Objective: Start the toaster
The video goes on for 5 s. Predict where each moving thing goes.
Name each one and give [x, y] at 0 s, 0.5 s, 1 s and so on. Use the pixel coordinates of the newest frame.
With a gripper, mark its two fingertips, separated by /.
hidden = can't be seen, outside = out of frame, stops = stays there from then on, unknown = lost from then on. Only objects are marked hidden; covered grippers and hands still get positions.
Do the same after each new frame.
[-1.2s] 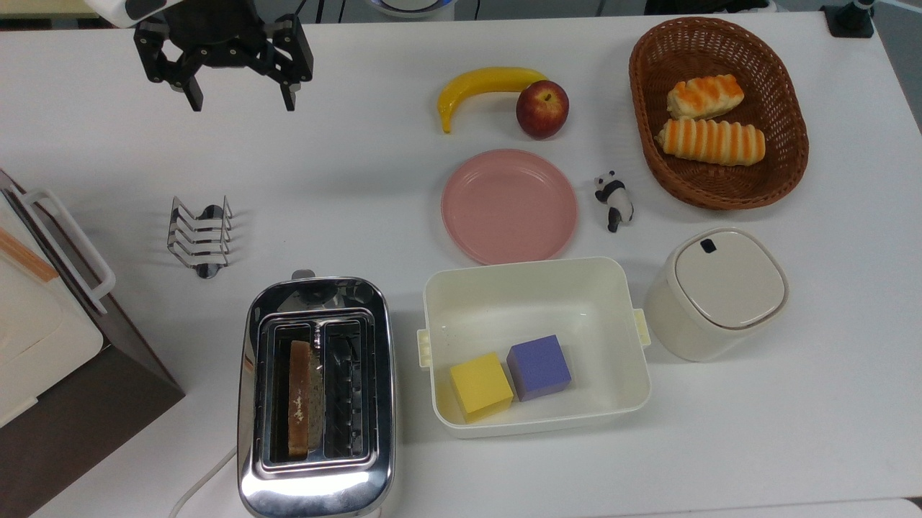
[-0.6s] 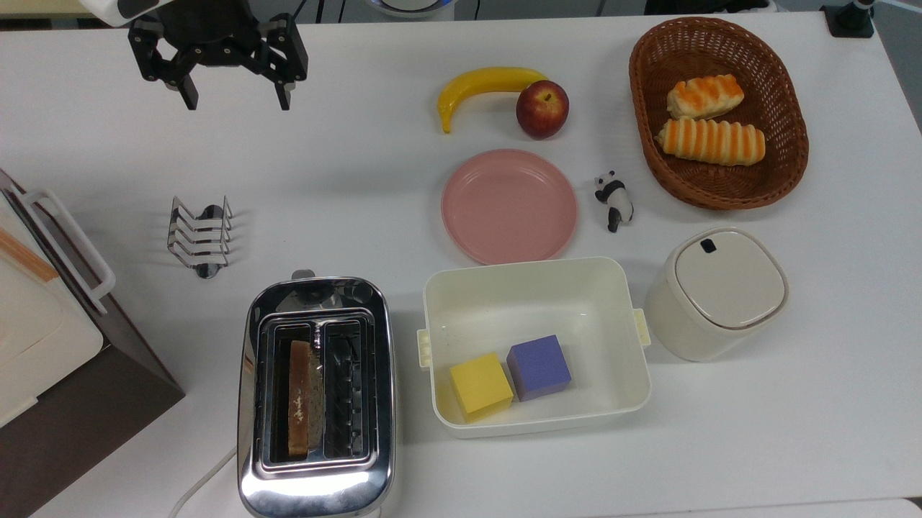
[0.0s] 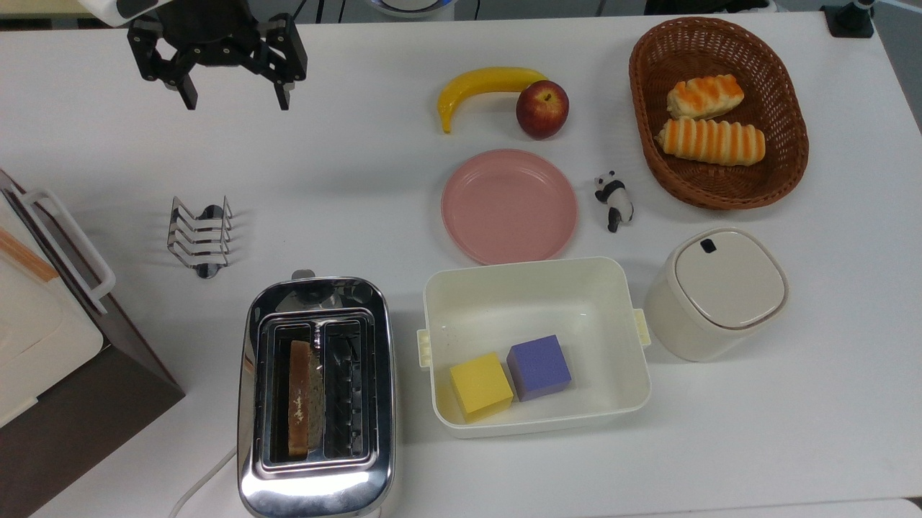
gripper: [197, 104]/[282, 104] [197, 104]/[263, 105] [237, 104]/[238, 104] [239, 159]/[240, 159] [258, 210]/[259, 210] [271, 248]/[272, 248] [286, 269]/[286, 269] [297, 281]/[298, 281] [304, 291]/[304, 291] [306, 299]/[307, 299] [302, 301]/[303, 301]

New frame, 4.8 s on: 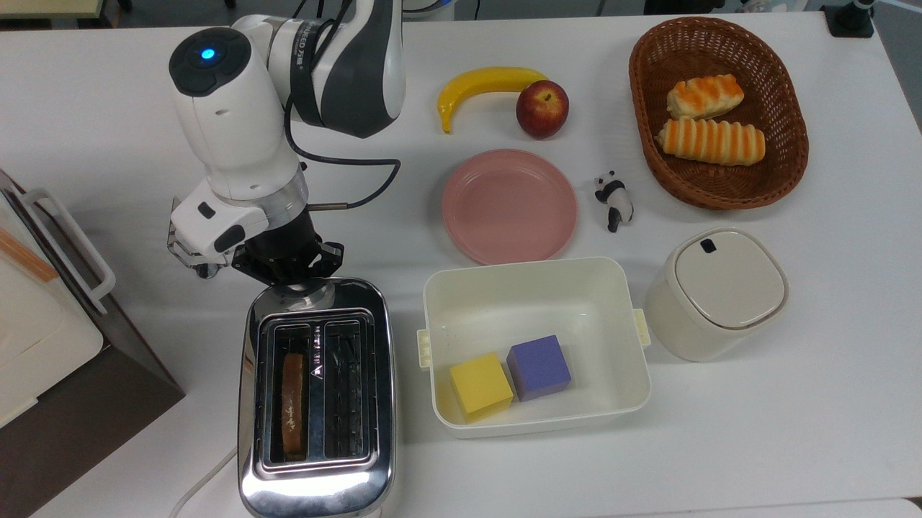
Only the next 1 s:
gripper: [306, 300]/[306, 300] [289, 300]/[292, 300] [261, 242]/[273, 242]

